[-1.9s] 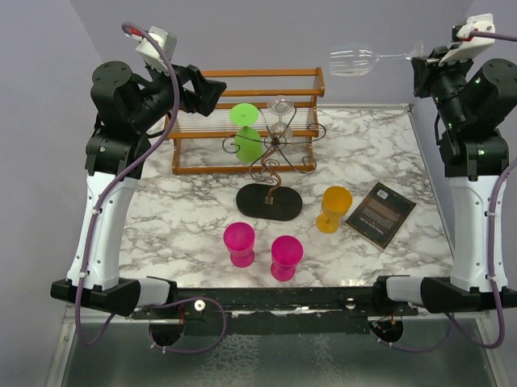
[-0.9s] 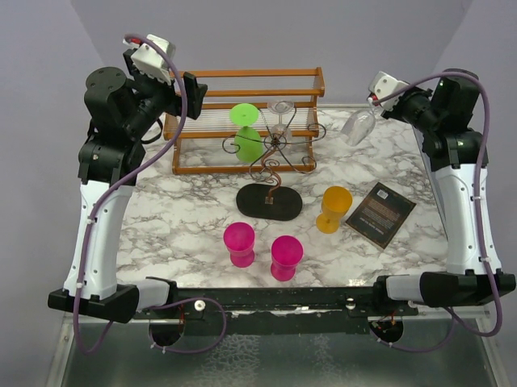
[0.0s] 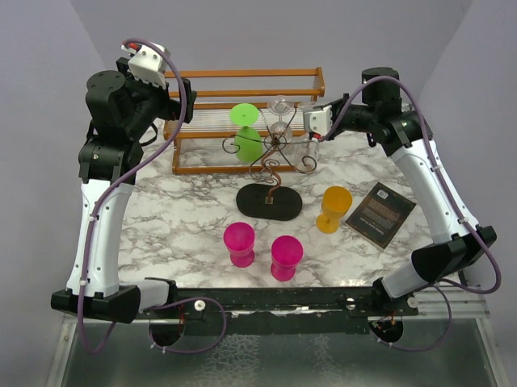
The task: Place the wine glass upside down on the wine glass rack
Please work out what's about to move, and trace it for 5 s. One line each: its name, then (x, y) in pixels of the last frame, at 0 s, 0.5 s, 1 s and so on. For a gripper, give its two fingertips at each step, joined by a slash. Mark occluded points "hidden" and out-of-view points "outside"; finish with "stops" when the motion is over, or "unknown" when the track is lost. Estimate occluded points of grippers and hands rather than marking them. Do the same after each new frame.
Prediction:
clear wine glass: (308, 143) (303, 154) (305, 158) (312, 158) (311, 158) (310, 159) (308, 160) (308, 152) (310, 144) (309, 139) (310, 139)
robot's left gripper: (158, 79)/(195, 92) (157, 79)/(194, 91) (157, 78)/(194, 90) (156, 77)/(193, 90) (156, 77)/(194, 90) (156, 77)/(194, 91) (158, 81)/(195, 94) (160, 87)/(196, 100) (160, 88)/(196, 102) (161, 89)/(196, 103) (166, 92)/(200, 105)
robot's right gripper: (314, 111)/(314, 109) (308, 119)/(307, 116) (310, 122)/(310, 120) (319, 122)/(319, 120) (324, 121)/(324, 119) (318, 123)/(318, 120) (312, 129)/(312, 121) (311, 139)/(309, 122) (335, 152)/(352, 118) (362, 179)/(386, 159) (350, 193)/(361, 185)

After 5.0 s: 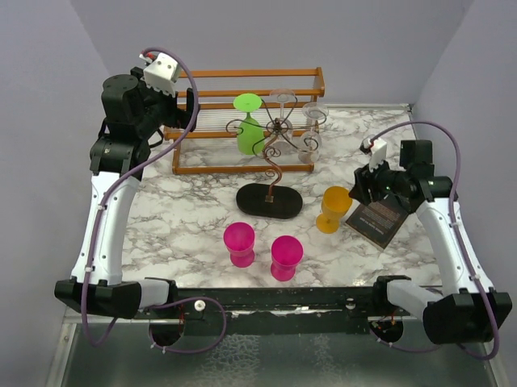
orange wine glass: (334, 208) (334, 208) (339, 177) (373, 112) (375, 49) (322, 49) (295, 52) (293, 57) (284, 61) (251, 66) (203, 90)
robot's left gripper: (166, 91)/(200, 105) (168, 91)/(201, 104) (167, 82)/(200, 96) (170, 69)/(203, 81) (182, 55)/(213, 62) (209, 47)/(232, 50) (236, 57)/(252, 58) (247, 64)/(254, 64) (253, 65)/(254, 65) (207, 51)/(207, 51) (152, 56)/(152, 57)
robot's right gripper: (350, 193)/(361, 185) (343, 193)/(347, 189) (350, 164)/(351, 163) (386, 102)/(388, 101) (395, 36)/(397, 35) (353, 27)/(355, 26) (315, 37)/(317, 36) (313, 39)/(314, 38) (308, 45)/(309, 43) (313, 55)/(333, 36) (333, 68)/(360, 44)

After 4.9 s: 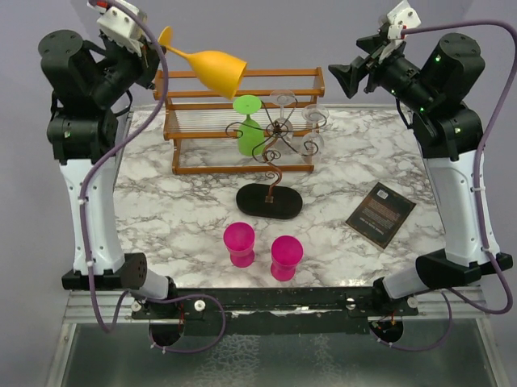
orange wine glass: (210, 69) (182, 154) (216, 166) (245, 160) (241, 152) (235, 149) (229, 151) (229, 157) (235, 159) (241, 155) (241, 153)
robot's left gripper: (164, 46)/(165, 46) (160, 115)/(161, 115) (217, 130)/(217, 131) (253, 127)/(253, 128) (253, 120)/(253, 120) (244, 118)/(244, 119) (237, 121)/(237, 122) (236, 127)/(236, 128) (240, 133)/(240, 136) (242, 134)/(240, 147) (232, 136)/(233, 167)
robot's right gripper: (330, 64)/(356, 41) (336, 79)/(363, 54) (337, 84)/(365, 58) (339, 83)/(367, 57) (337, 88)/(363, 62) (336, 89)/(362, 63) (336, 91)/(361, 65) (334, 96)/(358, 69) (332, 98)/(356, 72) (332, 100)/(356, 73) (335, 130)/(354, 102)

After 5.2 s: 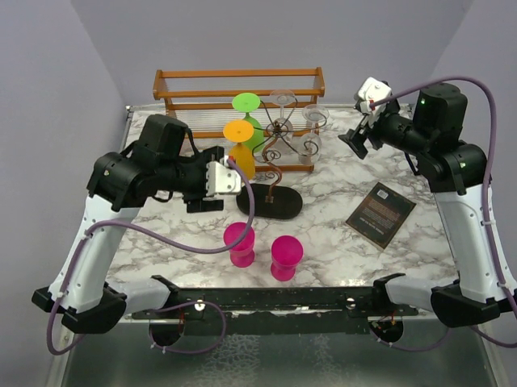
pink wine glass: (240, 244) (240, 244) (241, 244) (228, 240) (181, 175) (137, 85) (192, 31) (256, 37) (285, 46) (291, 51) (300, 57)
robot's left gripper: (225, 173)/(224, 204) (237, 229)/(229, 252) (239, 252)/(234, 261) (230, 256)/(230, 257) (179, 187)/(179, 187) (152, 96)/(153, 97) (195, 36)/(196, 36) (249, 36)/(249, 36) (275, 47)/(276, 47) (283, 53)/(283, 53) (282, 65)/(285, 68)
robot's right gripper: (340, 134)/(359, 105) (338, 138)/(356, 111) (338, 139)/(356, 112) (336, 140)/(353, 113) (341, 121)/(362, 96) (348, 98)/(376, 80) (348, 90)/(377, 76) (329, 78)/(351, 59) (321, 68)/(333, 60) (329, 61)/(332, 59) (339, 56)/(341, 56)

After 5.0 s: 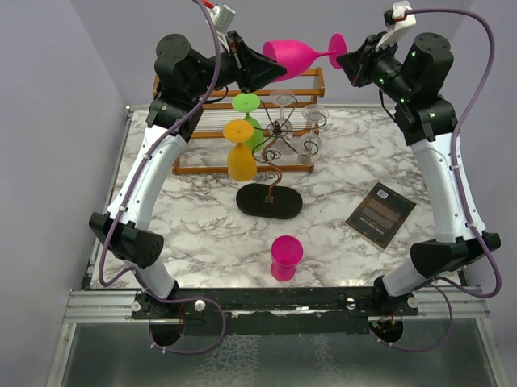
pink wine glass: (298, 58) (326, 47) (350, 60) (352, 113) (333, 154) (321, 164) (310, 163) (301, 163) (300, 167) (305, 172) (309, 173)
robot's left gripper: (283, 65)/(286, 67) (261, 61)/(274, 78) (215, 50)/(242, 73) (179, 47)/(210, 73) (173, 50)/(205, 76) (164, 44)/(197, 68) (159, 41)/(194, 65) (158, 41)/(193, 66) (159, 42)/(194, 67) (161, 44)/(195, 69) (164, 45)/(198, 71)
robot's right gripper: (338, 57)/(340, 56) (368, 47)/(370, 46) (408, 32)/(410, 31) (390, 85)/(391, 84) (355, 125)/(356, 123) (334, 128)/(334, 126) (321, 126)/(321, 124) (308, 128)/(308, 126) (308, 132)/(307, 130) (315, 136)/(315, 134) (320, 142)/(320, 140)

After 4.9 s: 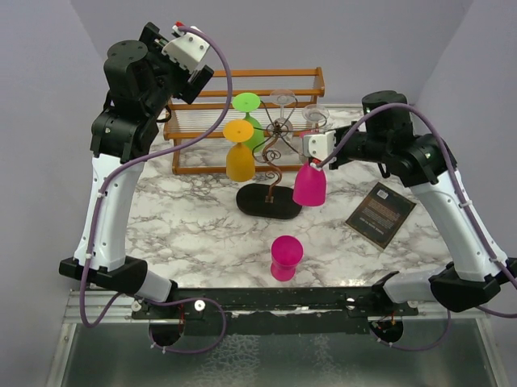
pink wine glass: (310, 175) (303, 166) stops
pink wine glass: (286, 257) (286, 257) (286, 257) (286, 257) (286, 257) (286, 257) (302, 252) (328, 186) (310, 118) (293, 58) (295, 56)
robot's left gripper: (163, 45)/(197, 71) (174, 44)/(208, 71) (209, 65)/(231, 95) (277, 169)/(275, 196) (281, 252)/(274, 267) (283, 272)/(280, 276) (294, 264)/(293, 265) (317, 198)/(317, 199) (292, 89)/(293, 90) (291, 71)/(292, 72) (294, 69)/(294, 70)
robot's right gripper: (321, 140)/(321, 138) (321, 150)/(321, 139) (337, 160)/(343, 132) (375, 147)/(399, 119) (375, 139)/(401, 118) (374, 138)/(400, 116) (377, 134)/(404, 115) (401, 118)/(434, 108) (397, 91)/(425, 81) (341, 87)/(357, 72) (329, 72)/(335, 67)

